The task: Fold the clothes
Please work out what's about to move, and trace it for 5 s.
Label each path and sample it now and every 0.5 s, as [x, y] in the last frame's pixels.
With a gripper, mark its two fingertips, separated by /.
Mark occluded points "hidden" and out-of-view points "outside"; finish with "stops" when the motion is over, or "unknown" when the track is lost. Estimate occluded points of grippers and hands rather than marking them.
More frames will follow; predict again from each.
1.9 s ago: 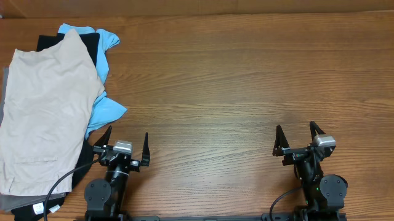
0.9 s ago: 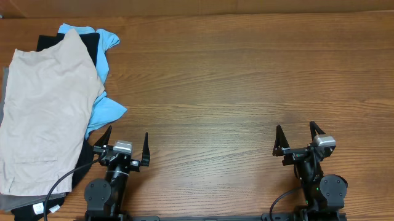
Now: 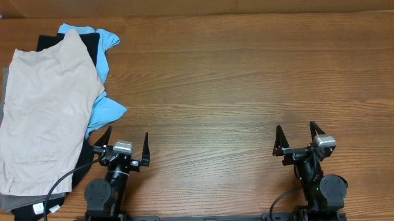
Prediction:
beige shorts: [47, 114] [47, 114] [47, 114] [47, 114] [47, 114] [47, 114] [47, 114] [47, 114] [47, 114] [48, 113] [63, 86]
robot's left gripper: [112, 128]/[146, 134] [112, 128]/[146, 134] [112, 128]/[146, 133] [106, 121]/[141, 125] [103, 88]/[139, 90] [107, 73]/[139, 74] [31, 102]/[54, 89] outside/[14, 110] [3, 134]/[22, 122] [30, 120]/[30, 120] [128, 50]/[129, 50]
robot's right gripper: [279, 126]/[310, 123] [281, 124]/[313, 121] [279, 125]/[310, 120] [278, 124]/[311, 115] [280, 99]/[313, 95] [262, 85]/[288, 85] [257, 86]/[281, 87] [257, 88]/[281, 89] [257, 90]/[280, 92] [257, 89]/[281, 91] [262, 86]/[284, 89]

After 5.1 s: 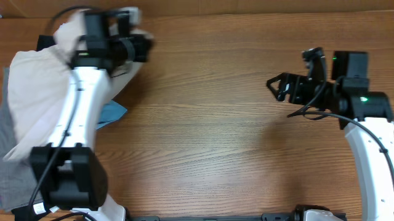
beige shorts: [67, 80] [215, 75] [218, 75] [221, 76] [223, 77] [225, 79] [227, 82] [229, 82] [232, 86] [234, 90] [234, 91]
robot's left gripper: [161, 41]/[161, 41] [263, 76]/[277, 87] [193, 50]/[218, 59] [159, 75]/[185, 81] [148, 98]/[172, 101] [132, 99]/[154, 99] [136, 100]/[152, 100] [137, 100]/[154, 99] [137, 100]/[155, 99] [139, 107]/[160, 107] [142, 117]/[161, 117]
robot's right gripper: [270, 83]/[291, 87] [328, 62]/[352, 75] [320, 60]/[345, 71] [246, 63]/[271, 64] [237, 81]/[259, 81] [236, 86]/[243, 84] [246, 95]/[246, 95] [254, 103]/[255, 103] [266, 138]/[267, 139] [255, 144]/[281, 159] [249, 148]/[271, 161]

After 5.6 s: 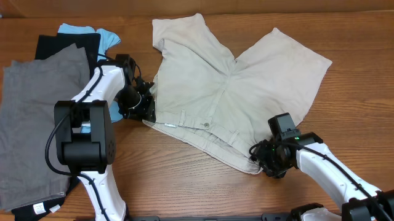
beige shorts: [234, 92] [243, 78] [253, 65] [250, 69] [235, 88] [225, 96] [224, 85] [231, 5] [218, 39] [218, 57] [226, 90]
robot's left gripper: [146, 121]/[155, 121] [150, 120]/[150, 120] [151, 49]/[152, 49] [127, 16]/[127, 16] [90, 51]/[90, 51] [137, 62]/[138, 62] [149, 29]/[149, 29] outside [144, 41]/[144, 41] [144, 74]/[144, 74] [151, 123]/[151, 123]
robot's right gripper: [251, 160]/[263, 169] [256, 165]/[257, 166] [306, 99]/[306, 99] [372, 82]/[372, 83] [370, 99]/[371, 99] [311, 88]/[311, 88] [294, 34]/[294, 34] outside [290, 43]/[290, 43] [293, 75]/[293, 75] [291, 137]/[291, 137]

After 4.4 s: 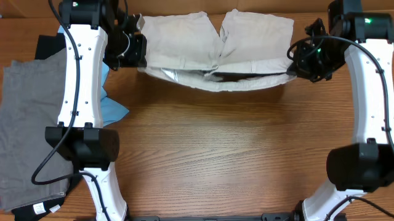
beige shorts: [217, 50] [225, 86] [226, 105] [227, 110] [227, 110] [227, 110] [227, 110] [241, 107] [259, 110] stops
robot's left gripper: [144, 66]/[144, 66] [146, 112]/[146, 112] [150, 156]/[176, 159] [158, 105]/[188, 111] [174, 62]/[201, 74] [171, 29]/[201, 44] [174, 33]/[203, 47] [177, 40]/[203, 53] [178, 40]/[204, 54] [191, 36]/[215, 55] [175, 64]/[191, 72]
robot's right gripper: [290, 74]/[290, 74] [293, 123]/[294, 123] [279, 150]/[297, 161] [280, 133]/[296, 145] [269, 131]/[286, 143] [253, 143]/[269, 154] [263, 152]/[275, 164] [305, 129]/[310, 145] [345, 115]/[352, 142] [332, 87]/[346, 112] [285, 104]/[306, 123]

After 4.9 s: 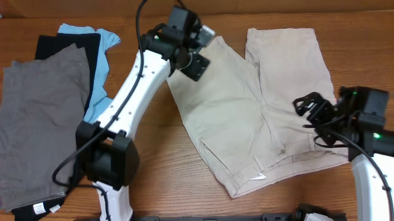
beige shorts: [259, 110] [259, 110] [259, 110] [259, 110] [243, 110] [221, 111] [217, 112] stops
robot's left gripper: [182, 60]/[199, 70] [168, 73]/[183, 78] [164, 71]/[174, 73] [171, 73]/[173, 74] [144, 96]/[144, 96] [115, 110]/[118, 110] [151, 66]/[166, 69] [178, 44]/[196, 54] [185, 40]/[203, 51] stops
robot's right gripper: [292, 103]/[312, 123] [281, 106]/[302, 124] [281, 106]/[302, 124] [281, 106]/[302, 125] [282, 106]/[304, 125] [282, 111]/[304, 130] [277, 124]/[297, 143] [273, 137]/[290, 157] [273, 132]/[287, 147] [281, 122]/[290, 132] [287, 134]/[287, 134]

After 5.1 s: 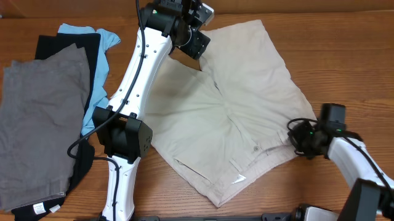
beige shorts: [217, 115] [224, 117] [229, 119] [227, 118] [209, 113] [198, 110] [210, 105] [228, 100] [236, 98] stops
robot's left gripper: [186, 37]/[203, 49] [196, 22]/[214, 36] [224, 51]/[236, 64] [211, 65]/[223, 74] [165, 77]/[182, 81] [146, 86]/[166, 86] [147, 52]/[173, 52] [148, 43]/[175, 46] [138, 21]/[170, 29] [100, 10]/[145, 13] [107, 79]/[144, 72]
robot's right gripper: [291, 139]/[291, 139] [299, 133]/[310, 151] [298, 127]/[313, 150] [298, 127]/[313, 149] [292, 118]/[308, 139] [263, 116]/[278, 131] [272, 122]/[273, 123] [312, 84]/[313, 84] [317, 71]/[340, 91] [320, 105]/[341, 131] [311, 123]/[332, 149]

